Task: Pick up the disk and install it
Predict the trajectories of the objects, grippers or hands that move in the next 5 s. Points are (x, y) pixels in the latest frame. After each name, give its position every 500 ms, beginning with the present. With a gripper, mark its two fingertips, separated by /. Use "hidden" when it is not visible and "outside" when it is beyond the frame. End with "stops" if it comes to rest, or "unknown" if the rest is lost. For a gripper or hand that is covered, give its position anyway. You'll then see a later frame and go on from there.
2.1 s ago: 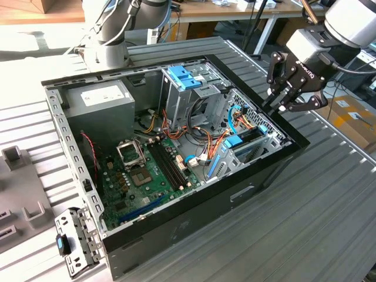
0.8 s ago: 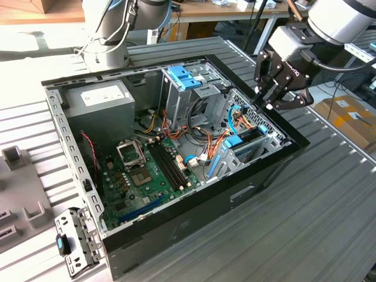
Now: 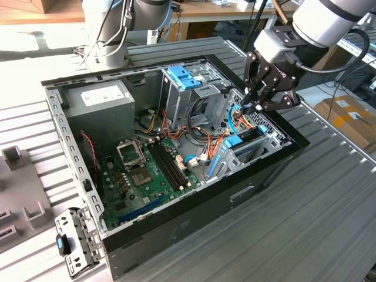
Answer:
gripper: (246, 103)/(251, 111) (244, 105)/(250, 113) (245, 107)/(248, 112) (247, 109)/(247, 109) (247, 109)/(247, 109) (245, 107)/(249, 112) (244, 107)/(248, 113) (242, 110)/(246, 115) stops

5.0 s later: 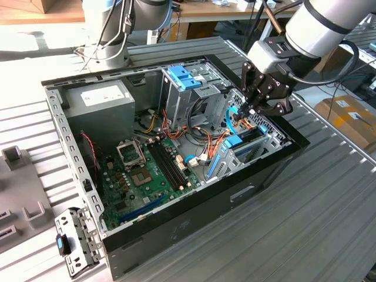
blue SATA cable: (229, 118) (230, 118) (232, 119) (234, 120) stops
gripper: (243, 112)/(245, 114) (249, 118)/(250, 121) (253, 126)/(255, 128) (252, 127)/(254, 129) (252, 127)/(254, 129) (252, 127)/(254, 129) (252, 126)/(255, 131) (251, 124)/(256, 132) (254, 118)/(259, 126) (256, 121)/(257, 123) (255, 122)/(257, 124)

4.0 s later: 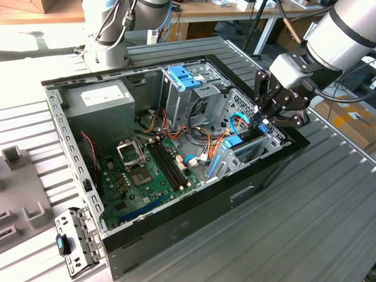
gripper: (254, 118)/(259, 126) (256, 121)/(257, 123) (255, 122)/(257, 124) (254, 124)/(255, 126) (253, 125)/(255, 127) (252, 126)/(254, 128) (252, 127)/(253, 129) (251, 127)/(253, 130) (247, 120)/(259, 136) (248, 117)/(260, 134) (251, 112)/(263, 129)

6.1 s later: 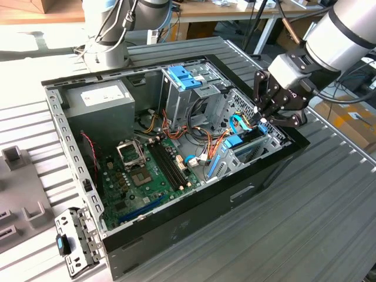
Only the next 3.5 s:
gripper: (255, 122)/(255, 122) (254, 122)/(254, 123) (252, 126)/(252, 127) (251, 128)/(251, 128) (253, 124)/(253, 124) (257, 118)/(257, 119) (261, 113)/(262, 113) (267, 110)/(267, 110)

